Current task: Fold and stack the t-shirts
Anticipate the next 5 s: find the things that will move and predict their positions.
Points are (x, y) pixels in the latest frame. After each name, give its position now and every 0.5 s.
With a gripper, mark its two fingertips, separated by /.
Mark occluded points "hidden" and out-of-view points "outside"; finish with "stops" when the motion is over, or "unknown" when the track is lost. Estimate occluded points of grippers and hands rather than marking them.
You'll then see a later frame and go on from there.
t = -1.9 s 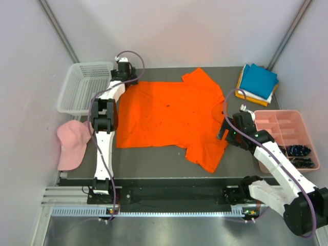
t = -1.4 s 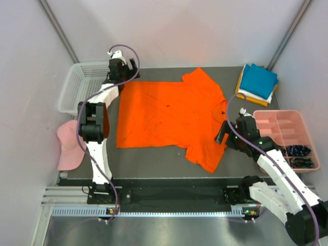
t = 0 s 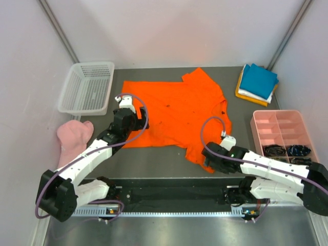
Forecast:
robot's left gripper: (130, 120)/(147, 119) (131, 121)/(148, 120) (132, 122)/(149, 121) (132, 122)/(149, 121) (126, 128)/(143, 126) (116, 147)/(131, 139) (112, 150)/(127, 141) (114, 152)/(125, 144) (115, 151)/(121, 146) stops
robot's right gripper: (207, 163)/(219, 167) (207, 169)/(217, 172) (208, 168)/(216, 171) (212, 168)/(214, 169) (213, 168)/(213, 168) (212, 167)/(212, 167) stops

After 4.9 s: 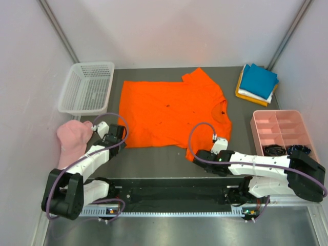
orange t-shirt: (177, 115) (177, 115) (177, 115) (177, 112) (177, 109) (176, 106) stops
robot's left gripper: (116, 149)/(120, 145) (117, 146)/(118, 145) (117, 145)/(117, 145) (115, 128)/(115, 128) (114, 127)/(114, 127) (115, 117)/(115, 117) (115, 114)/(115, 114) (115, 114)/(115, 114) (116, 115)/(116, 115) (118, 113)/(118, 113) (119, 108)/(119, 108)
robot's right gripper: (210, 166)/(210, 166) (210, 166)/(210, 166) (211, 167)/(211, 167) (221, 152)/(221, 152) (229, 136)/(229, 136) (229, 120)/(229, 120) (226, 110)/(226, 110) (222, 101)/(222, 101) (220, 98)/(220, 98) stops

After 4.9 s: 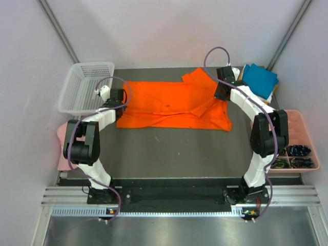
robot's left gripper: (119, 109)/(119, 109) (119, 108)/(119, 108) (117, 103)/(120, 102) (113, 102)/(122, 94) (111, 104)/(120, 95) (114, 105)/(124, 97) stops
robot's right gripper: (220, 98)/(220, 98) (219, 98)/(219, 98) (217, 94)/(218, 94) (214, 92)/(224, 94) (205, 101)/(215, 103) (195, 107)/(204, 109) (194, 114)/(201, 115) (194, 116)/(200, 117) (193, 112)/(199, 113) (195, 111)/(195, 111) (194, 105)/(194, 105)

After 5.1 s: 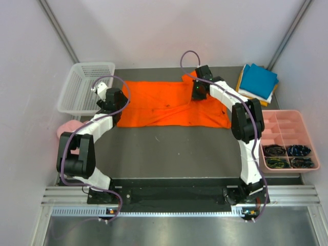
robot's left gripper: (113, 107)/(123, 99) (113, 108)/(124, 99) (115, 108)/(126, 101) (116, 117)/(127, 109) (116, 117)/(128, 110) (116, 117)/(128, 110) (116, 117)/(127, 110) (110, 120)/(121, 113) (114, 129)/(120, 124) (114, 130)/(120, 126) (115, 127)/(121, 123)
robot's right gripper: (192, 100)/(192, 100) (190, 100)/(198, 101) (201, 106)/(210, 107) (221, 123)/(230, 126) (226, 121)/(233, 123) (223, 124)/(229, 126) (224, 126)/(226, 127) stops

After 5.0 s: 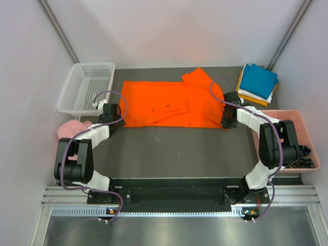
robot's left gripper: (115, 126)/(121, 122) (115, 124)/(121, 121) (116, 124)/(121, 120) (115, 124)/(120, 121) (115, 124)/(120, 121) (118, 123)/(118, 123) (116, 123)/(116, 123) (114, 123)/(114, 123) (114, 123)/(114, 123) (108, 125)/(115, 120) (109, 118)/(116, 112)
robot's right gripper: (225, 127)/(225, 127) (225, 127)/(225, 127) (225, 127)/(225, 127) (225, 127)/(225, 127) (225, 128)/(225, 128) (225, 128)/(225, 128) (229, 127)/(229, 127) (231, 127)/(231, 127) (232, 127)/(232, 127) stops

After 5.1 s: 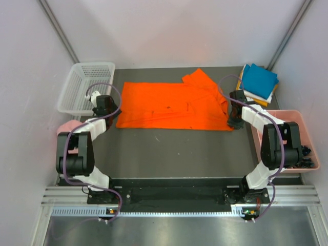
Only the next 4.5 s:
white plastic basket: (87, 89) (89, 86) (89, 85) (89, 85) (92, 83) (92, 83) (91, 83) (90, 84) (87, 85) (87, 86)
robot's left gripper: (110, 116)/(117, 110) (117, 110)/(123, 106) (119, 111)/(123, 108) (119, 111)/(122, 109) (121, 109)/(123, 108) (122, 110)/(122, 110) (116, 112)/(116, 112) (113, 112)/(115, 111) (94, 111)/(105, 103) (89, 117)/(99, 107)

